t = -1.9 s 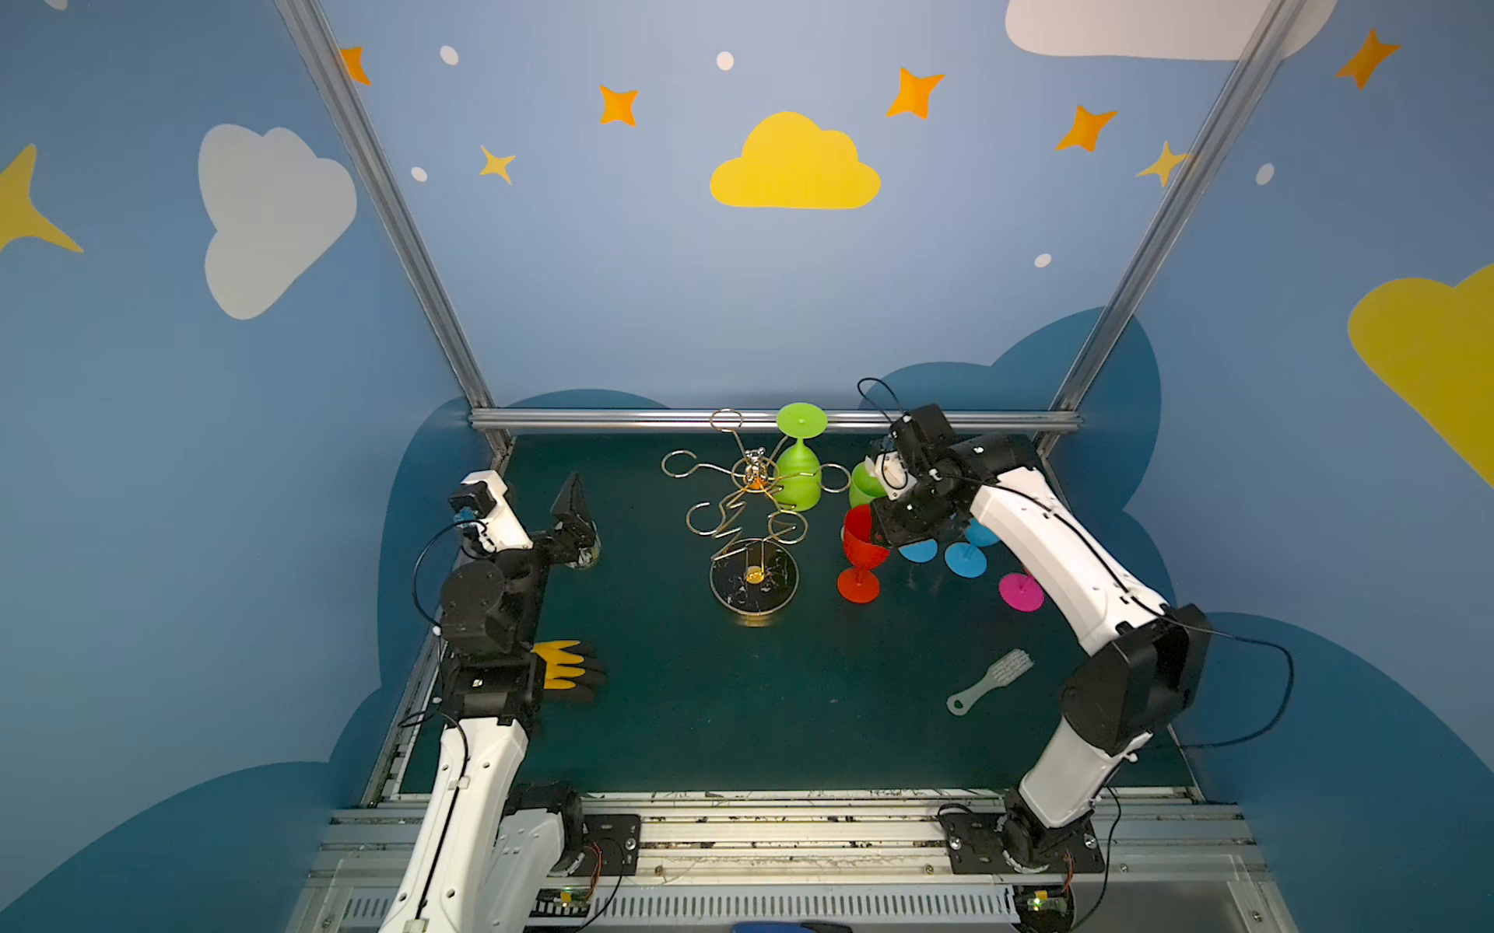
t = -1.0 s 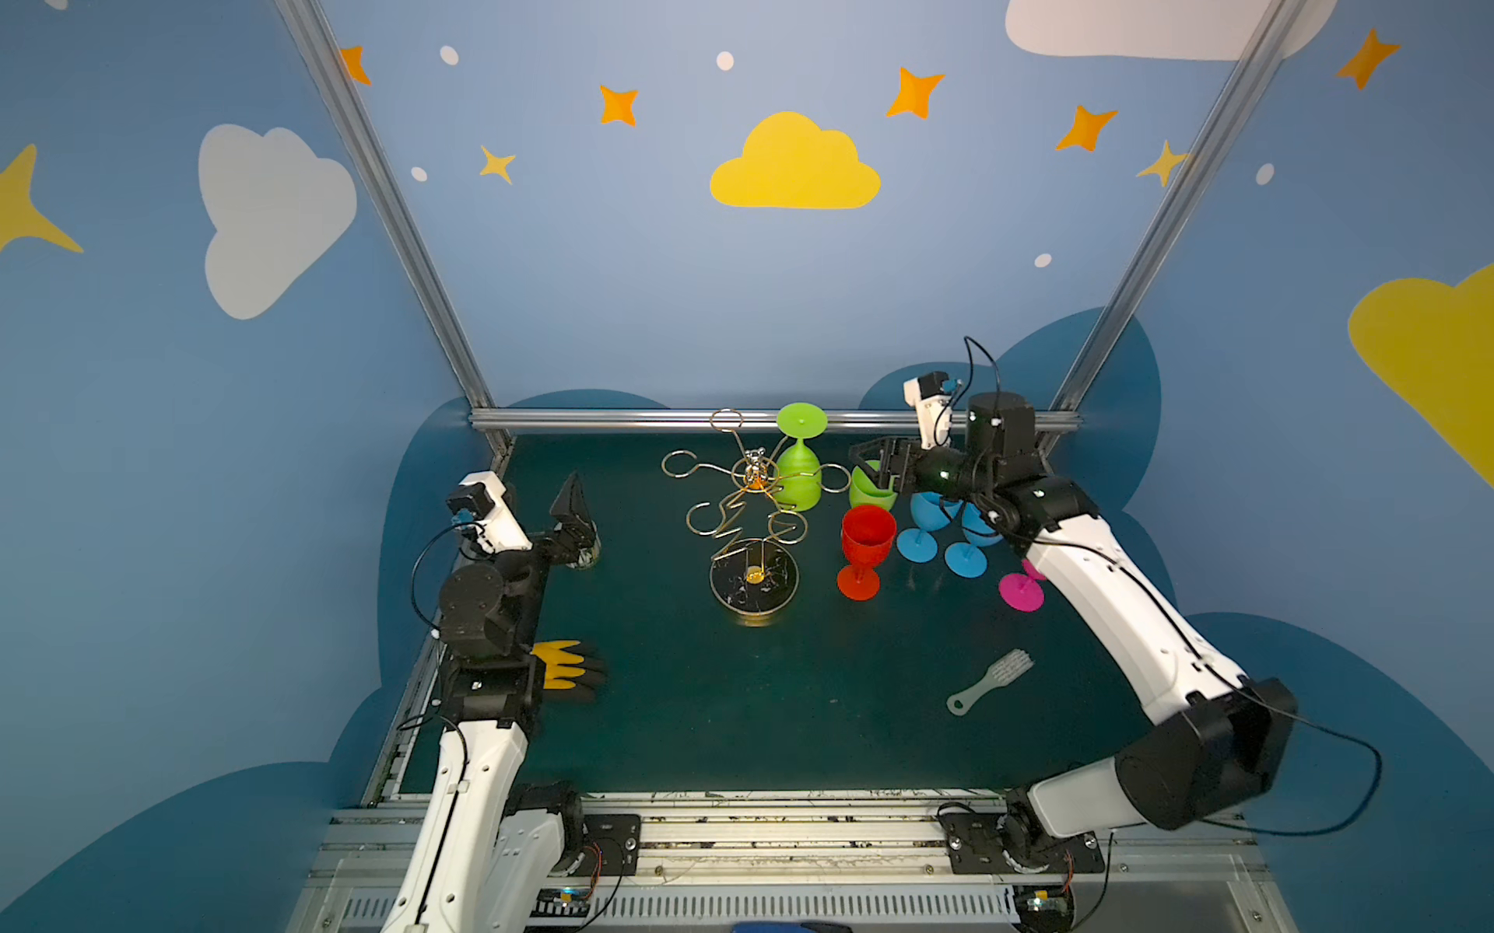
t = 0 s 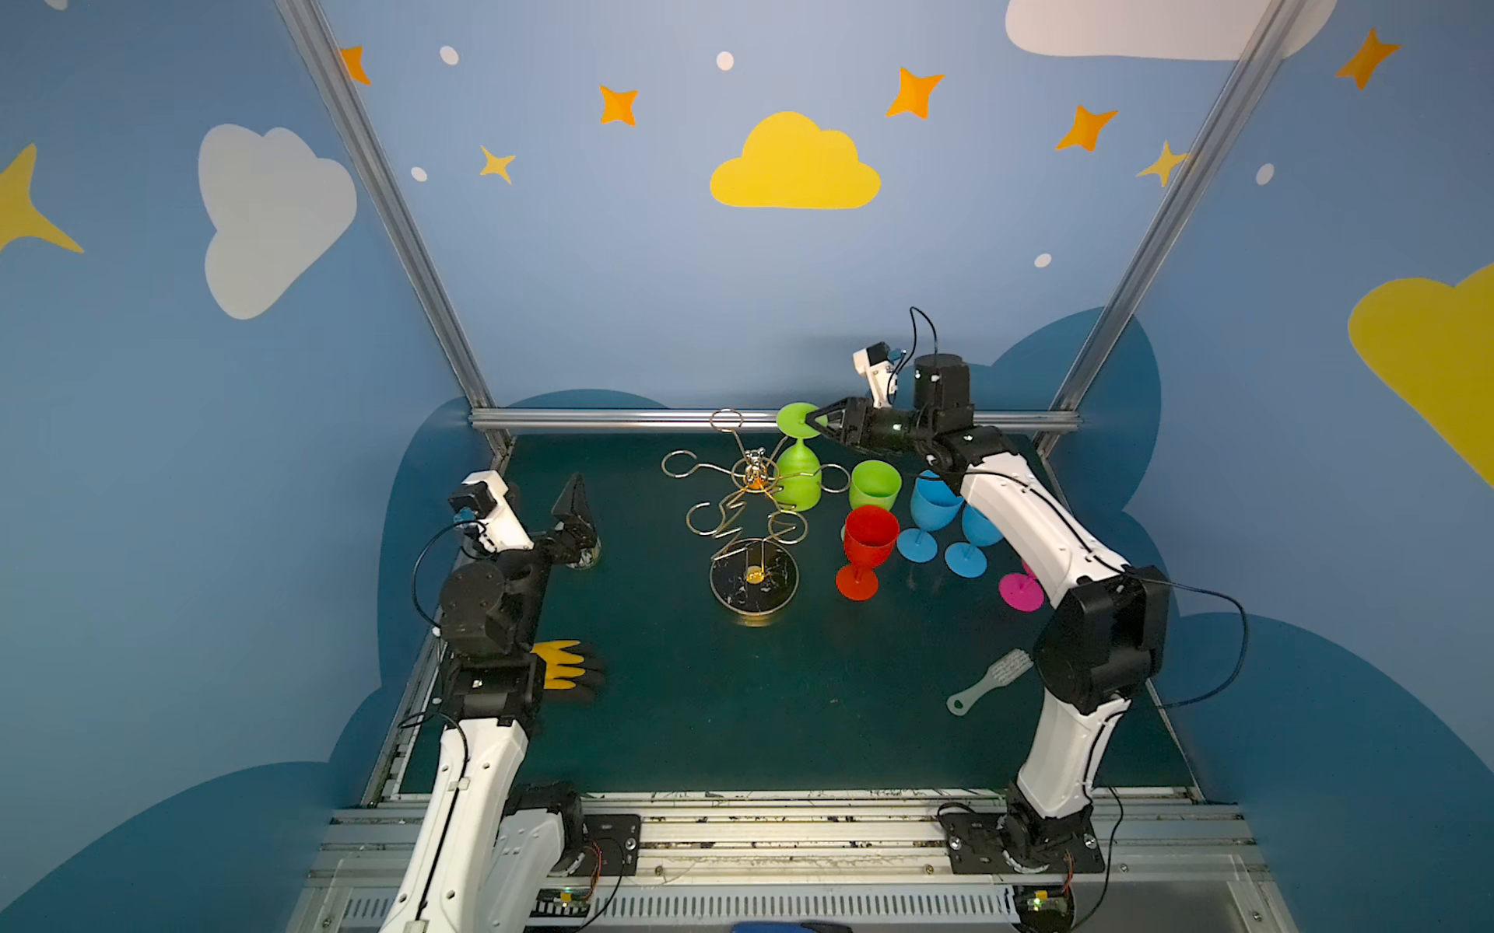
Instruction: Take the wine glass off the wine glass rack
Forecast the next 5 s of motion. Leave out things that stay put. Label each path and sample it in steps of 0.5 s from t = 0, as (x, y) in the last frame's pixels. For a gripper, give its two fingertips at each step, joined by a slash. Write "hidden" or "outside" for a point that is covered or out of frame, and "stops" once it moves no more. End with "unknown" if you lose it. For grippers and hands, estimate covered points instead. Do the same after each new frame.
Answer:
green plastic wine glass: (798, 462) (797, 455) (797, 447) (797, 445) (800, 449) (803, 458) (820, 460) (871, 442) (886, 446) (849, 475) (822, 485)
robot's left gripper: (517, 484)/(576, 476) (516, 484)/(575, 476) (517, 484)/(576, 476) (518, 484)/(577, 476) (518, 484)/(577, 476) (518, 484)/(576, 476) (517, 484)/(576, 476) (549, 474)/(598, 475) (687, 475)/(704, 499) (782, 501)/(791, 529) (806, 504)/(814, 532)
robot's right gripper: (808, 418)/(818, 421) (811, 413)/(812, 413) (808, 409)/(809, 409) (812, 421)/(812, 422) (815, 428)/(815, 428) (818, 438)/(818, 438) (834, 440)/(834, 440) (901, 421)/(901, 421) (900, 457)/(900, 457) (871, 501)/(871, 501) (844, 513)/(844, 513)

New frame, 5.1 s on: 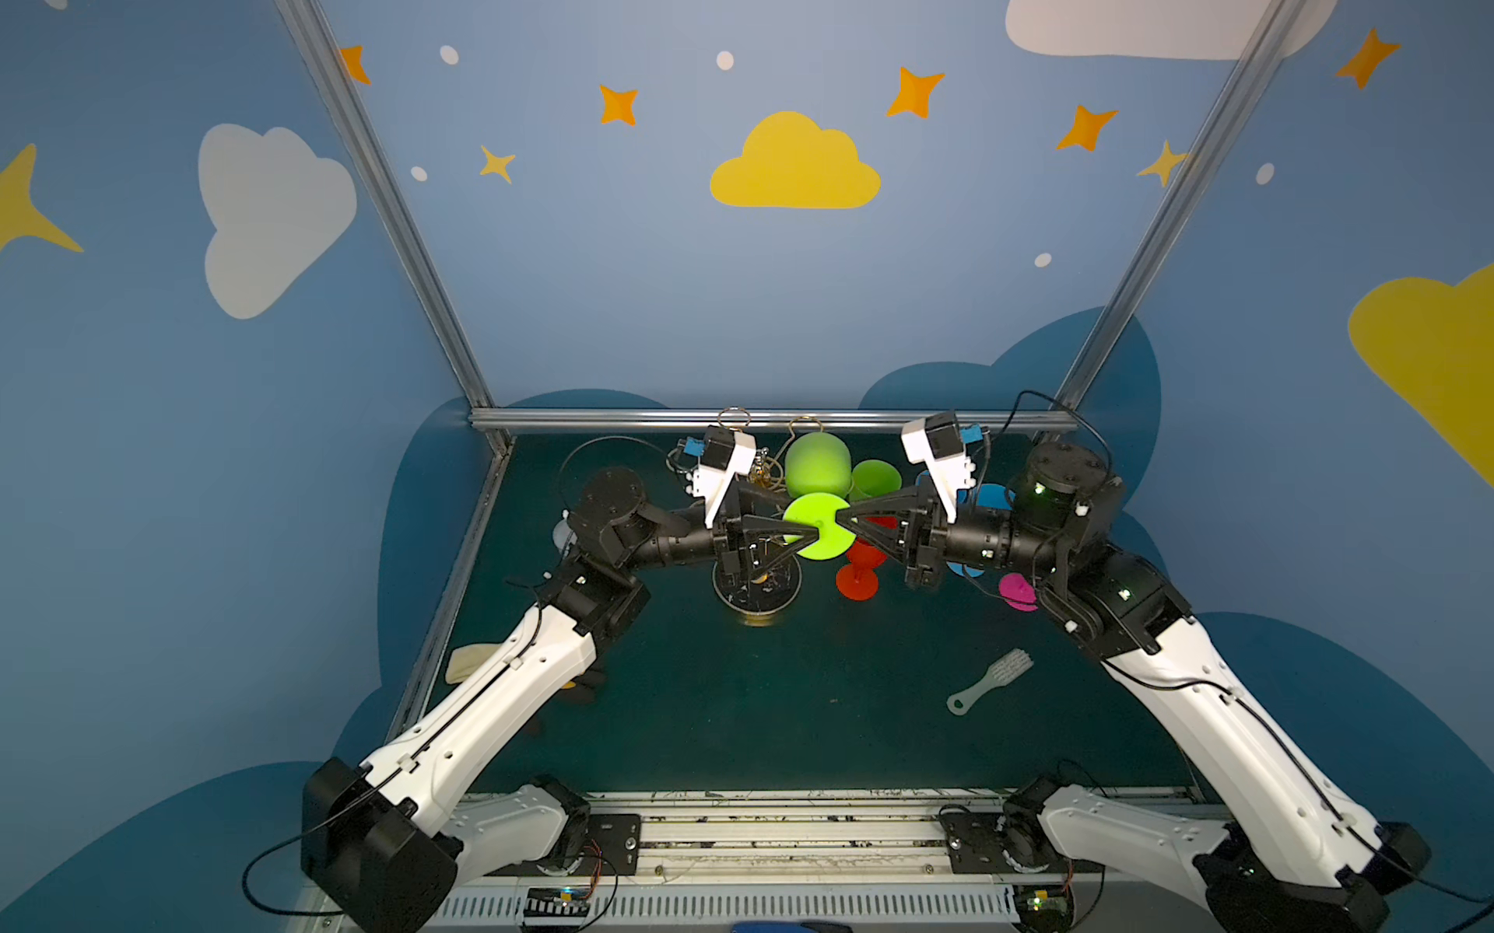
green plastic wine glass: (817, 487) (817, 483) (818, 475) (826, 478) (831, 489) (833, 494) (843, 488) (873, 483) (870, 506) (838, 541) (840, 539)
robot's left gripper: (810, 507)/(816, 531) (814, 510)/(814, 510) (805, 491)/(805, 491) (813, 482)/(813, 483) (824, 488)/(824, 488) (825, 487)/(825, 487) (826, 487)/(826, 487) (772, 454)/(792, 486) (788, 466)/(813, 511) (797, 472)/(815, 509) (802, 494)/(803, 496)
robot's right gripper: (838, 515)/(838, 515) (836, 512)/(836, 510) (867, 555)/(903, 501) (839, 543)/(877, 483) (817, 520)/(853, 461) (812, 512)/(847, 455) (814, 510)/(834, 475) (844, 519)/(872, 485) (855, 556)/(882, 526) (819, 583)/(842, 552) (814, 587)/(839, 558)

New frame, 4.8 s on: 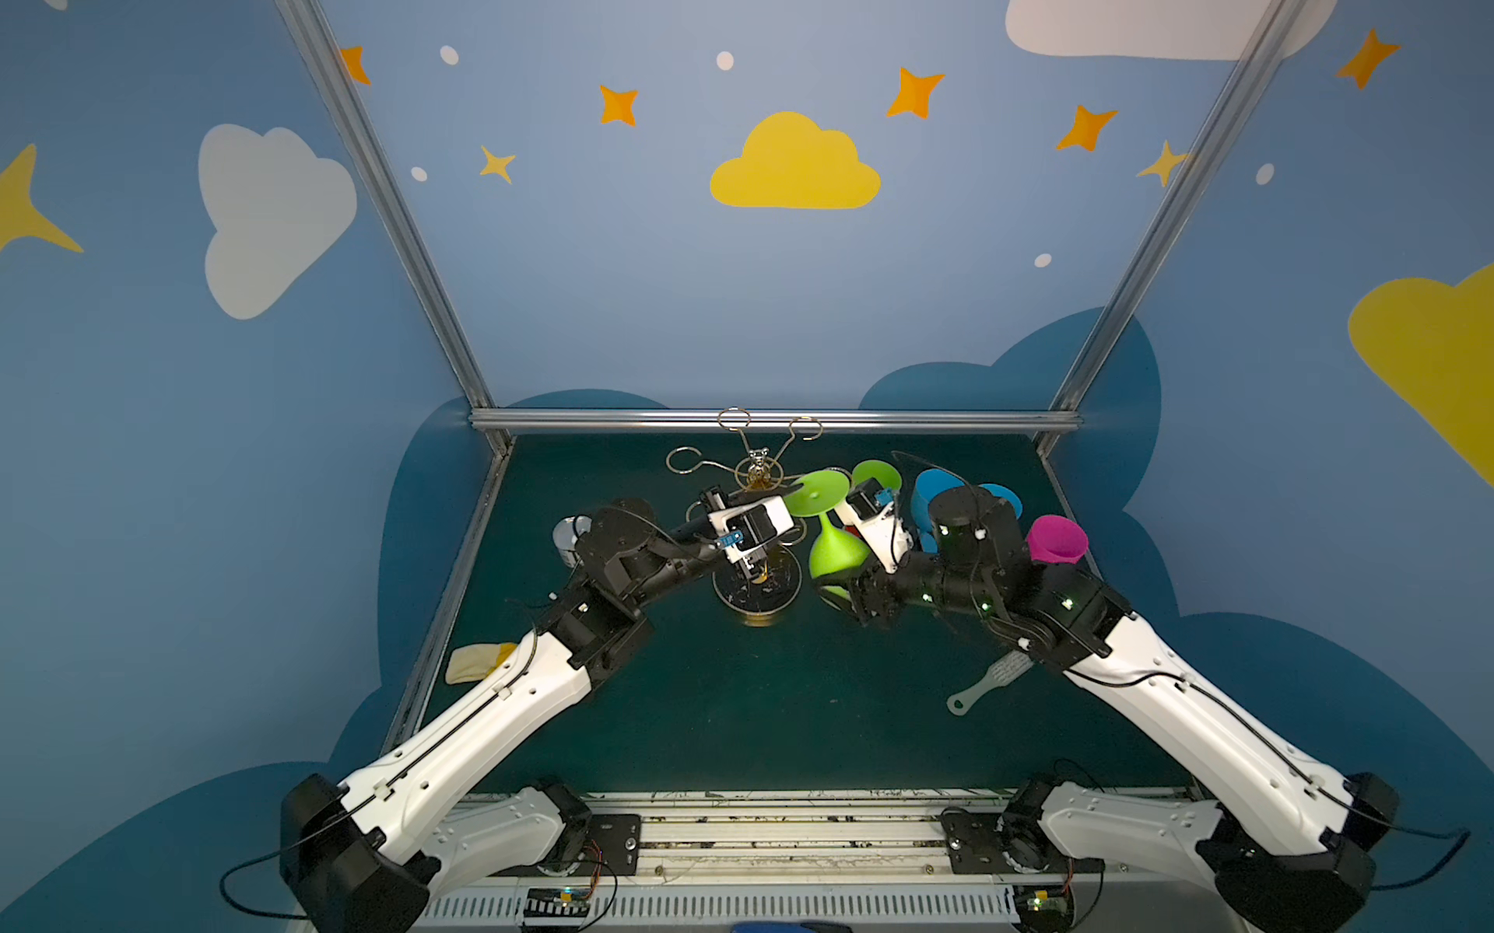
green plastic wine glass: (833, 539) (850, 539) (854, 520) (851, 535) (856, 542) (877, 563) (891, 617) (890, 644) (867, 629) (852, 611) (857, 611)
robot's left gripper: (804, 488)/(811, 503) (785, 486)/(785, 486) (770, 479)/(770, 479) (763, 489)/(763, 489) (767, 495)/(772, 500) (675, 469)/(740, 508) (522, 502)/(594, 494) (502, 518)/(566, 499) (499, 522)/(561, 502) (497, 524)/(557, 502) (533, 520)/(593, 506)
robot's right gripper: (813, 584)/(837, 553) (835, 575)/(866, 536) (887, 575)/(914, 535) (906, 566)/(935, 532) (882, 530)/(883, 530) (936, 532)/(936, 532) (932, 617)/(932, 616) (919, 637)/(919, 637) (891, 619)/(892, 619) (857, 608)/(891, 597) (918, 578)/(970, 567)

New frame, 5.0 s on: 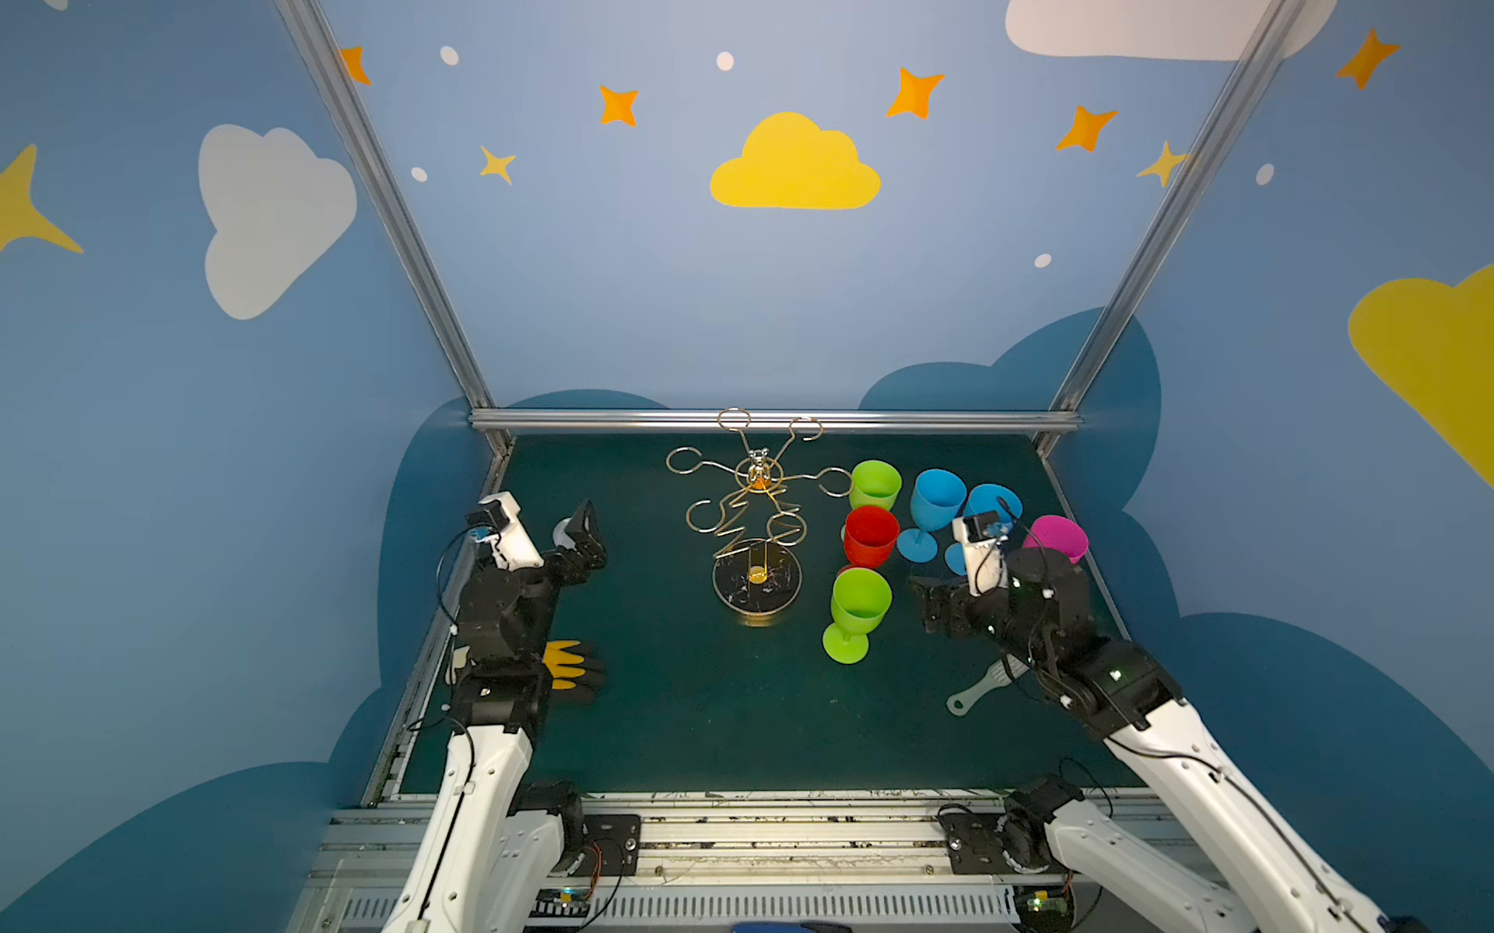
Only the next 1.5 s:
robot's left gripper: (528, 517)/(589, 503) (577, 577)/(635, 576) (570, 579)/(627, 580) (573, 566)/(628, 566)
robot's right gripper: (911, 579)/(963, 566) (961, 590)/(1014, 594) (959, 576)/(1009, 582) (950, 575)/(1000, 579)

